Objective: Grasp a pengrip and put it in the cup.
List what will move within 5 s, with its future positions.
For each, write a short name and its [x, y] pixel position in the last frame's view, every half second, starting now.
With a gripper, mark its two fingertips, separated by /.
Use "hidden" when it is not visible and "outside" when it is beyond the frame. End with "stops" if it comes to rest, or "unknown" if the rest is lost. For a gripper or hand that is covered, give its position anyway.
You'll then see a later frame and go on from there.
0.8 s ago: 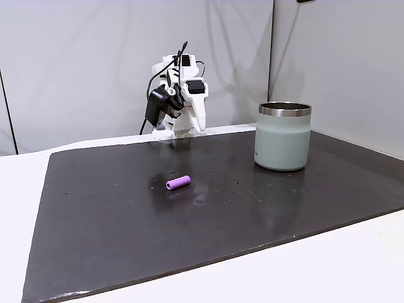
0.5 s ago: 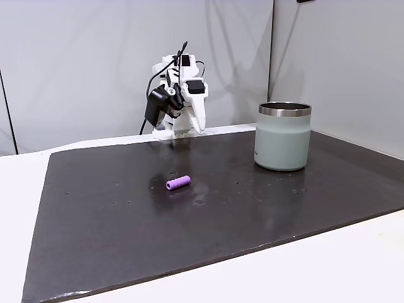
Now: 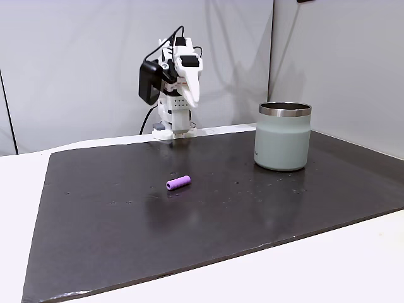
purple pen grip: [179, 183] [179, 183] [179, 183] [179, 183] [179, 183] [179, 183] [179, 183] [177, 182] [174, 175] [182, 139] [238, 89]
white robot gripper: [196, 103]/[194, 107] [167, 83]/[167, 88] [138, 62]/[139, 69] [167, 105]/[165, 104] [170, 115]/[167, 114] [171, 135]/[168, 132] [173, 165]/[168, 158] [176, 181]/[170, 173] [178, 180]/[173, 174] [184, 144]/[179, 139] [242, 91]/[234, 88]

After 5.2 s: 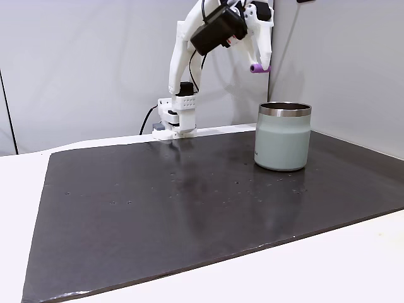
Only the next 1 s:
purple pen grip: [261, 68] [284, 85] hidden
white robot gripper: [266, 69]/[256, 68] [290, 87]/[278, 85] [311, 78]/[282, 88]

